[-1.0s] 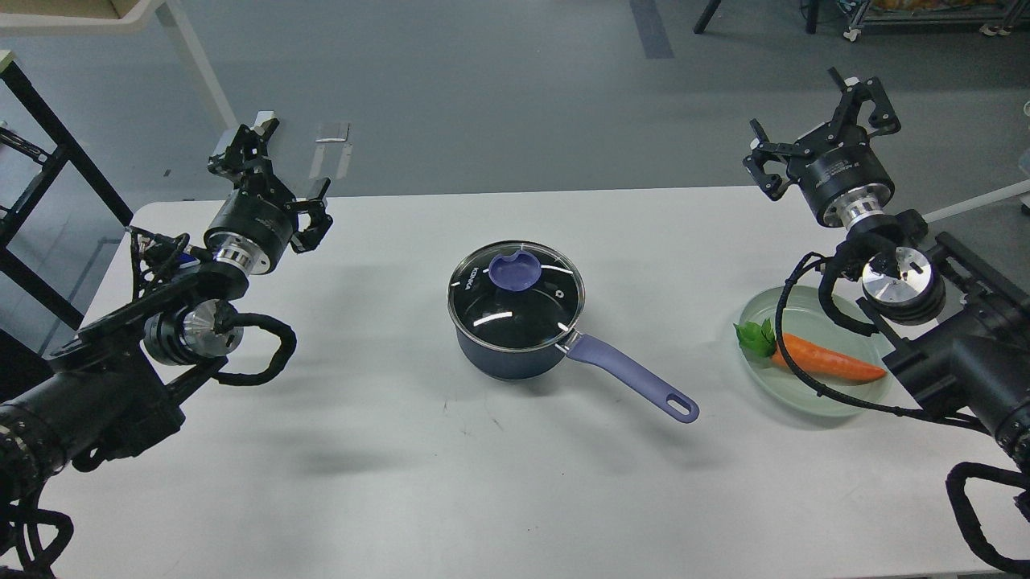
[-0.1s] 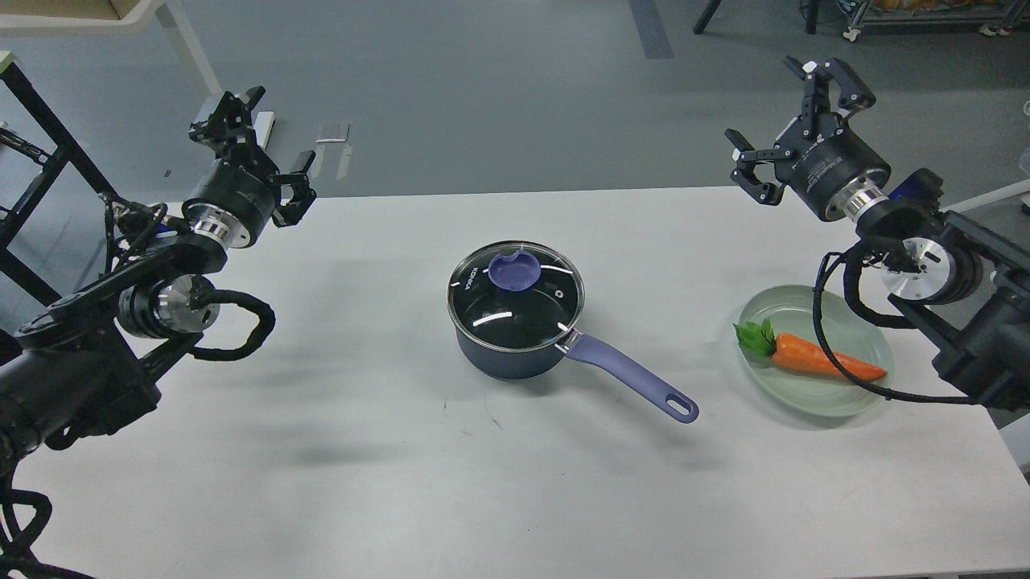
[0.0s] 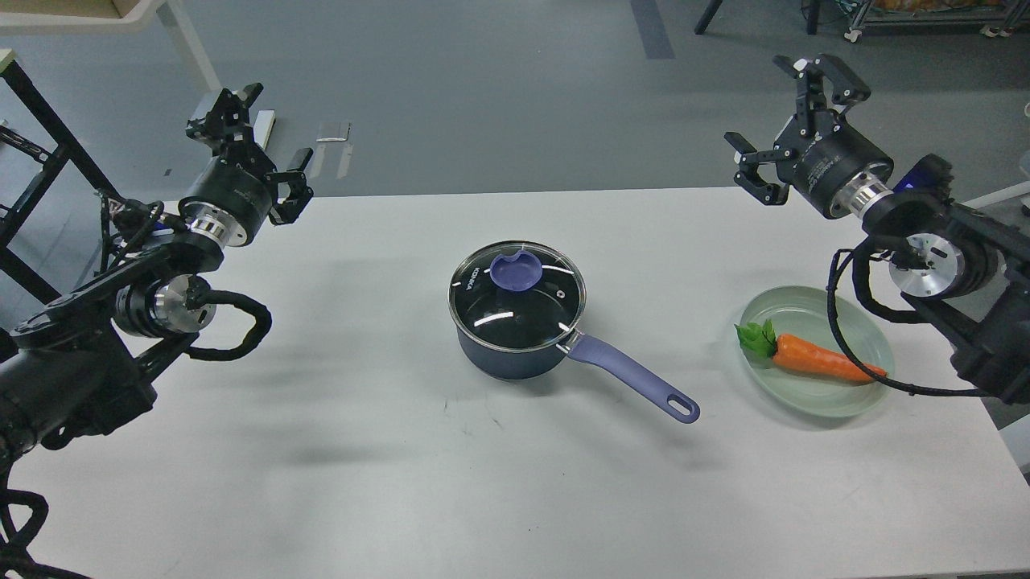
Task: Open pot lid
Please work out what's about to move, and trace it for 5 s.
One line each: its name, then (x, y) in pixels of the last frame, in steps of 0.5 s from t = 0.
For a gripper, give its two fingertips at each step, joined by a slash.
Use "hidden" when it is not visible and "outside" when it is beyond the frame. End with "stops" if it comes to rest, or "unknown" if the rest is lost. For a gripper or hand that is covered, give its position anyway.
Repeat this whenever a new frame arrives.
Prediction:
robot's left gripper: (255, 87)/(302, 146) (262, 91)/(309, 150) (268, 91)/(313, 151) (255, 88)/(301, 148) (255, 85)/(301, 146) (249, 77)/(294, 139) (377, 61)/(379, 122) (556, 173)/(510, 169) (546, 271)/(507, 227) (537, 294)/(510, 256) (535, 284)/(519, 260)
robot's right gripper: (770, 60)/(728, 132) (644, 177)/(673, 222) (604, 354)/(649, 329) (596, 403)/(625, 371) (617, 402)/(638, 374) (623, 392)/(633, 379) (630, 385)/(639, 374) stops

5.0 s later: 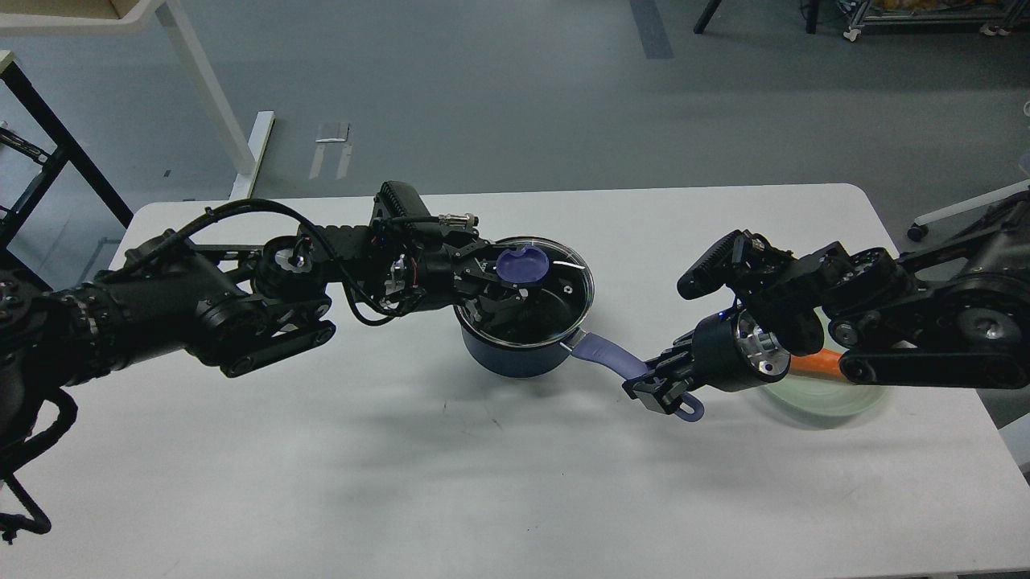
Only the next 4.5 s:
glass pot lid with purple knob: (525, 291) (462, 232) (304, 291) (255, 328) stops
robot's left gripper: (535, 283)/(518, 260) (455, 220)/(437, 197) (309, 280)/(289, 262) (257, 319)/(234, 302) (261, 334)/(222, 306) (268, 300)/(219, 270) (238, 136)/(192, 154) (242, 73)/(253, 135) (260, 66)/(299, 127) (257, 66)/(309, 124)
robot's right gripper: (630, 387)/(639, 377) (631, 389)/(640, 379) (630, 389)/(640, 378) (630, 388)/(640, 378) (630, 389)/(640, 378) (623, 396)/(651, 366) (614, 325)/(661, 298) (654, 124)/(682, 158) (734, 68)/(717, 140) (819, 10)/(753, 76)

